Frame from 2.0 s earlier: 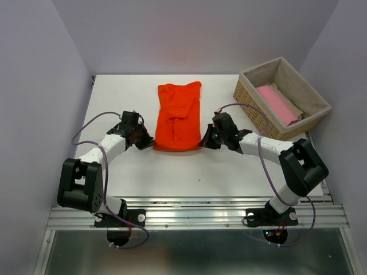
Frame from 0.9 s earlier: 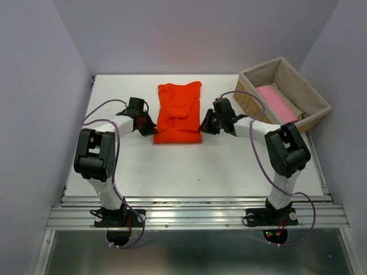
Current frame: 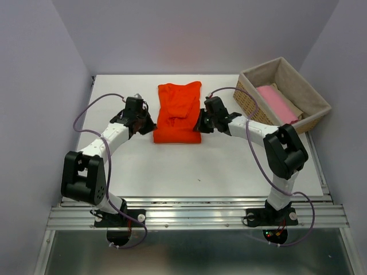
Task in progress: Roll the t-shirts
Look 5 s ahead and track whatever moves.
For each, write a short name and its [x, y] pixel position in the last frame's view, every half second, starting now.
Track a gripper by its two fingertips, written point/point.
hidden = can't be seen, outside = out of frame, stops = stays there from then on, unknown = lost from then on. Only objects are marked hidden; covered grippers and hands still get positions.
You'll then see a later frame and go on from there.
orange t-shirt: [178, 114] [179, 113] [182, 121] stops
robot's left gripper: [156, 128]/[156, 128] [160, 133]/[160, 133] [159, 145]/[159, 145] [170, 147]/[170, 147] [174, 150]/[174, 150] [153, 144]/[159, 140] [156, 157]/[162, 153] [159, 156]/[163, 153] [162, 154]/[162, 154] [162, 152]/[162, 152] [163, 145]/[163, 145]
robot's right gripper: [194, 129]/[194, 129] [198, 130]/[198, 130] [203, 139]/[203, 139] [192, 138]/[192, 138] [191, 148]/[191, 148] [204, 141]/[212, 144] [201, 150]/[207, 154] [203, 151]/[205, 152] [204, 151]/[204, 151] [206, 149]/[206, 149] [206, 144]/[206, 144]

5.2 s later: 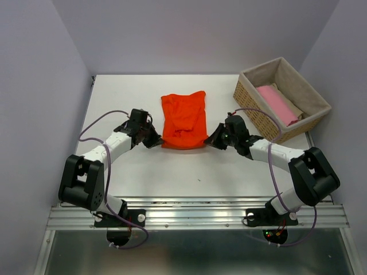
orange t-shirt: [184, 121] [184, 119] [184, 117] [184, 117] [184, 117] [185, 116] [185, 116] [184, 115] [183, 114] [183, 114] [180, 129]
robot's left gripper: [163, 142]/[163, 142] [164, 131]/[164, 131] [165, 126]/[165, 126] [160, 120]/[163, 119] [177, 126]/[177, 126] [179, 126]/[179, 126] [176, 121]/[176, 121] [168, 125]/[168, 125] [167, 121]/[167, 121] [168, 125]/[168, 125] [174, 165]/[174, 165]
robot's right gripper: [204, 142]/[204, 142] [203, 132]/[203, 132] [203, 126]/[203, 126] [205, 122]/[209, 125] [196, 122]/[197, 122] [194, 122]/[195, 122] [194, 119]/[196, 120] [189, 125]/[191, 125] [198, 118]/[200, 118] [198, 120]/[199, 120] [202, 129]/[203, 129]

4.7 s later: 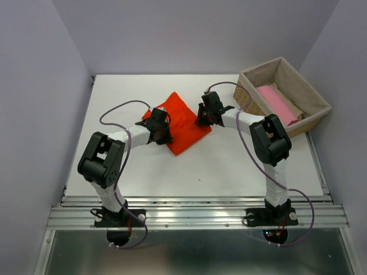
orange t-shirt: [178, 123] [181, 132] [181, 132] [180, 132] [179, 132] [179, 132] [180, 132] [183, 134] [185, 136] stops
robot's left gripper: [171, 142]/[171, 142] [171, 155]/[171, 155] [169, 132]/[176, 133] [176, 138]/[183, 141] [180, 146]/[193, 153] [183, 154]/[195, 162] [184, 152]/[195, 160] [192, 154]/[192, 154] [194, 158]/[194, 158] [195, 159]/[195, 159] [189, 155]/[201, 163]
robot's right gripper: [198, 123]/[199, 123] [203, 125]/[206, 126] [208, 136]/[217, 139] [203, 141]/[210, 145] [202, 142]/[202, 142] [201, 139]/[201, 139] [202, 139]/[202, 139] [199, 133]/[209, 141] [204, 137]/[215, 147] [204, 141]/[214, 150] [204, 145]/[204, 145]

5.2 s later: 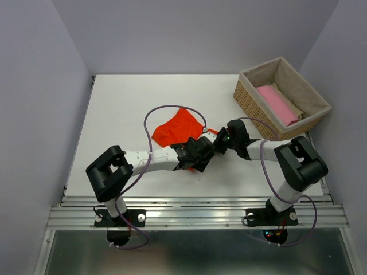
orange t-shirt: [185, 137] [185, 137] [186, 137] [189, 142] [189, 144] [187, 144] [187, 144] [186, 144] [189, 144] stops
robot's left gripper: [190, 156]/[202, 164] [193, 159]/[194, 160] [196, 153]/[196, 153] [196, 158]/[196, 158] [199, 161]/[199, 161] [195, 160]/[199, 160] [181, 148]/[190, 149] [198, 146]/[198, 146] [189, 158]/[189, 158] stops
robot's right gripper: [203, 145]/[203, 145] [203, 144]/[203, 145] [205, 137]/[213, 146] [214, 132]/[221, 137] [211, 142]/[212, 142] [205, 138]/[205, 138] [204, 140]/[204, 140] [204, 140]/[204, 140] [205, 138]/[205, 138] [201, 127]/[202, 128] [203, 134]/[203, 134]

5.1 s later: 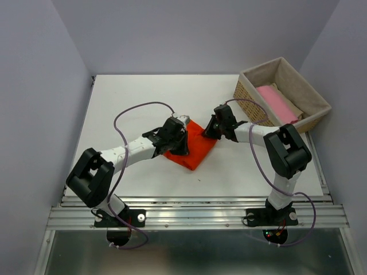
robot's left gripper: [189, 153]/[189, 153] [196, 147]/[196, 147] [193, 150]/[193, 150] [194, 137]/[195, 138] [198, 158]/[205, 163] [195, 159]/[205, 165] [198, 159]/[198, 159] [196, 159]/[196, 159] [196, 159]/[199, 161] [190, 154]/[202, 162] [190, 153]/[202, 163]
robot's right gripper: [203, 133]/[204, 133] [206, 122]/[206, 123] [208, 136]/[209, 137] [211, 123]/[219, 127] [223, 128]/[234, 134] [224, 128]/[234, 134] [219, 136]/[231, 143] [205, 144]/[216, 153] [202, 148]/[202, 148] stops

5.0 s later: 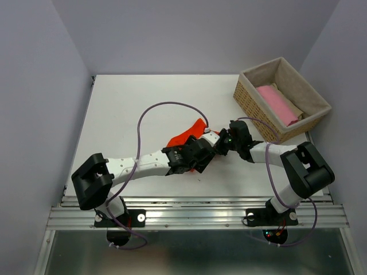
orange t-shirt: [194, 144] [194, 144] [195, 143] [200, 146] [204, 152] stops
robot's left gripper: [191, 152]/[203, 162] [190, 158]/[201, 168] [194, 159]/[197, 162] [199, 160]/[199, 161] [202, 162]/[202, 162] [203, 167]/[204, 167] [201, 165]/[202, 165] [191, 160]/[199, 161] [197, 145]/[197, 145] [200, 159]/[200, 159] [199, 160]/[199, 160]
robot's right gripper: [204, 147]/[204, 148] [203, 146]/[204, 147] [204, 145]/[204, 146] [202, 142]/[212, 151] [211, 134]/[223, 143] [220, 140]/[221, 141] [212, 147]/[212, 147] [208, 147]/[209, 147] [209, 145]/[209, 145] [210, 133]/[213, 134] [207, 134]/[211, 135]

